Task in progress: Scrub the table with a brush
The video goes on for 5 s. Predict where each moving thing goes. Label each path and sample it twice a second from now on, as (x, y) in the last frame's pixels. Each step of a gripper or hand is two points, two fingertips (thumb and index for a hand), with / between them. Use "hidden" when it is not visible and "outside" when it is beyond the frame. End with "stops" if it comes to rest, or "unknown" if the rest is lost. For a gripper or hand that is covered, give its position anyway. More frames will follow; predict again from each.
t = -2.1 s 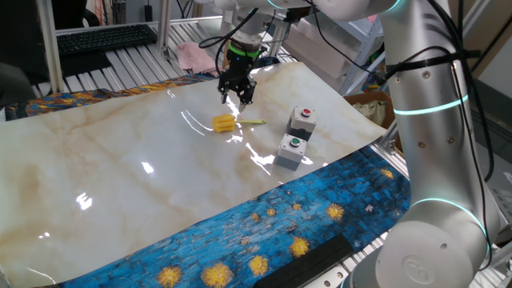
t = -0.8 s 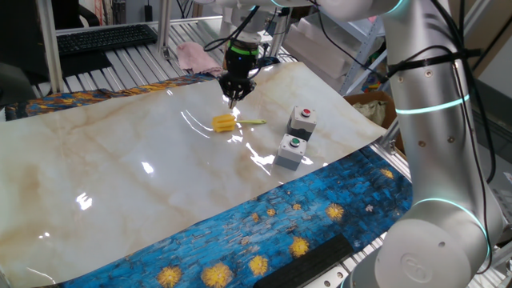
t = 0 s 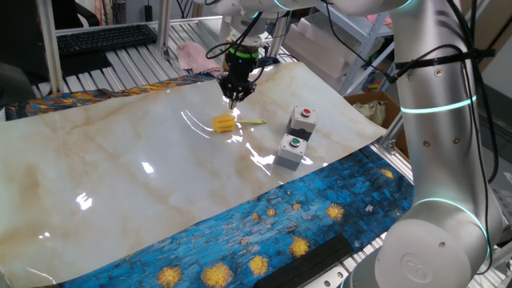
gripper: (232, 108)/(232, 108) (232, 109)/(232, 109) (232, 106)/(233, 107) (238, 101)/(248, 105) (246, 104)/(256, 108) (250, 106)/(260, 113) (251, 110)/(260, 117) (250, 114)/(258, 121) (248, 117)/(256, 124) (246, 119)/(254, 126) (244, 120)/(252, 127)

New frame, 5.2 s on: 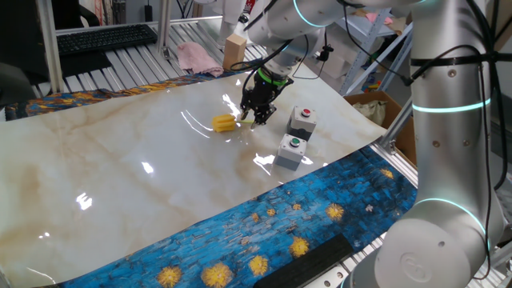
gripper: (244, 120)/(252, 127) (244, 121)/(251, 129) (243, 122)/(251, 129) (247, 125)/(249, 127) (246, 122)/(248, 124) (244, 118)/(246, 119) (238, 116)/(240, 117) (232, 116)/(235, 116) (232, 117)/(234, 117) (231, 124)/(233, 124) (229, 128)/(231, 128)

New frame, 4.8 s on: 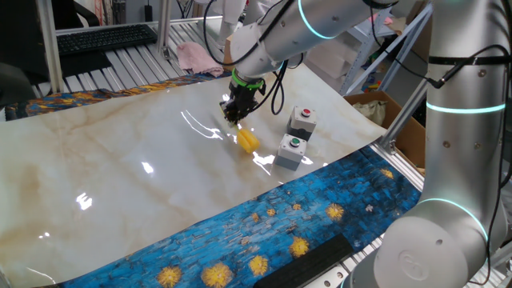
yellow sponge brush with green handle: (241, 131) (234, 134) (227, 137) (223, 137) (224, 134) (225, 134) (226, 134) (225, 137) (220, 141) (214, 142) (199, 144)
gripper: (231, 126)/(233, 126) (228, 129)/(230, 129) (222, 131)/(224, 131) (217, 131)/(219, 131) (216, 129)/(218, 129) (217, 130)/(219, 129) (216, 130)/(218, 129) (216, 132)/(218, 131) (213, 135)/(214, 134) (206, 137)/(208, 136) (193, 138)/(195, 137)

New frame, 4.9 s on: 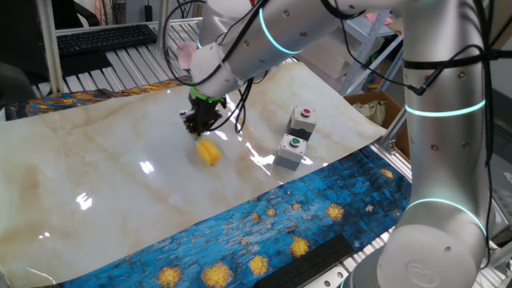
yellow sponge brush with green handle: (202, 143) (186, 147) (175, 151) (170, 149) (176, 143) (190, 138) (202, 134) (203, 137) (204, 139) stops
gripper: (193, 138)/(195, 137) (179, 142)/(181, 142) (167, 147)/(170, 147) (165, 144)/(167, 144) (170, 138)/(172, 137) (183, 132)/(186, 131) (193, 130)/(195, 130) (197, 131)/(199, 130) (196, 131)/(198, 131) (196, 133)/(200, 131) (190, 133)/(205, 129)

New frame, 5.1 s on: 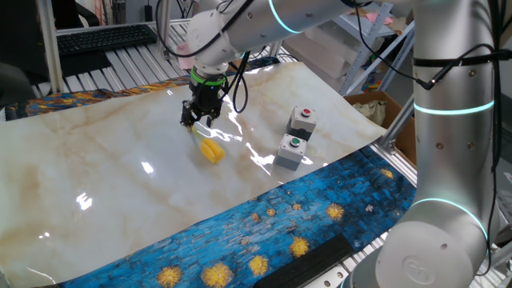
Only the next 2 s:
human hand: outside (78, 18)/(81, 26) (91, 22)/(95, 27) (107, 27)/(113, 28) (123, 33)/(131, 30)

